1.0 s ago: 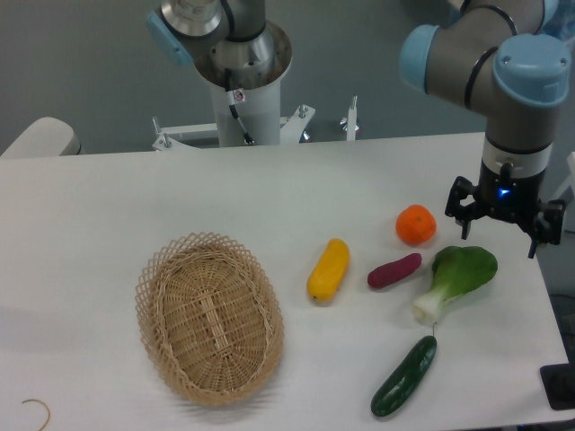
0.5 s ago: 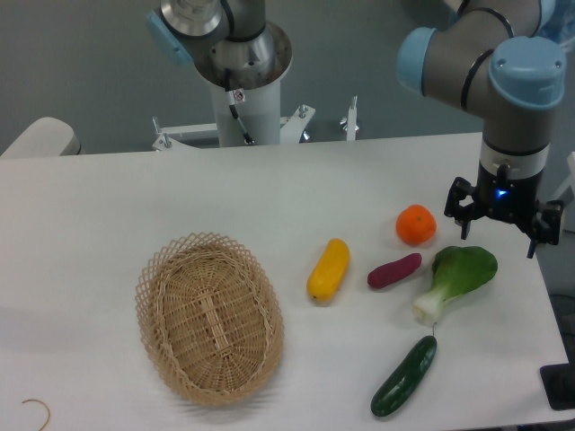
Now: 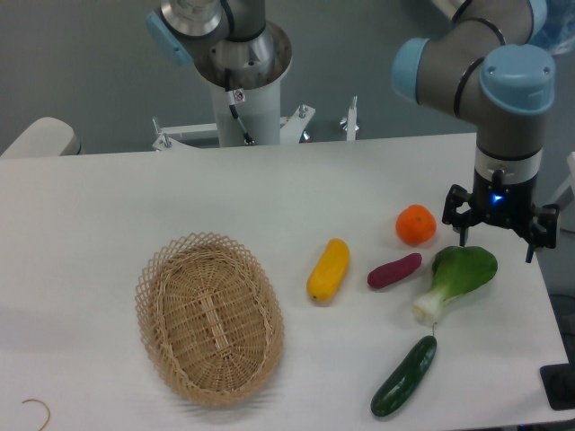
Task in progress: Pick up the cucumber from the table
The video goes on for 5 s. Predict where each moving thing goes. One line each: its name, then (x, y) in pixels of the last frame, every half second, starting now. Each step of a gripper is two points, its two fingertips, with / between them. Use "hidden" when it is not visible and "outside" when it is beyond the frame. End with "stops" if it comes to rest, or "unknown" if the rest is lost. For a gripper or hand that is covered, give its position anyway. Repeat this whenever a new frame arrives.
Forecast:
dark green cucumber: (404, 376) (404, 376) (404, 376) (404, 376) (404, 376) (404, 376) (408, 375) (413, 374) (418, 373) (443, 311) (455, 271)
black two-finger gripper: (462, 245)/(528, 262) (432, 273)/(498, 290) (396, 320)/(456, 340) (385, 347)/(442, 369) (385, 352)/(440, 374) (384, 356)/(438, 378) (394, 354)/(439, 372) (405, 351)/(440, 365) (416, 348)/(442, 357) (442, 286)/(469, 294) (457, 248)/(482, 257)

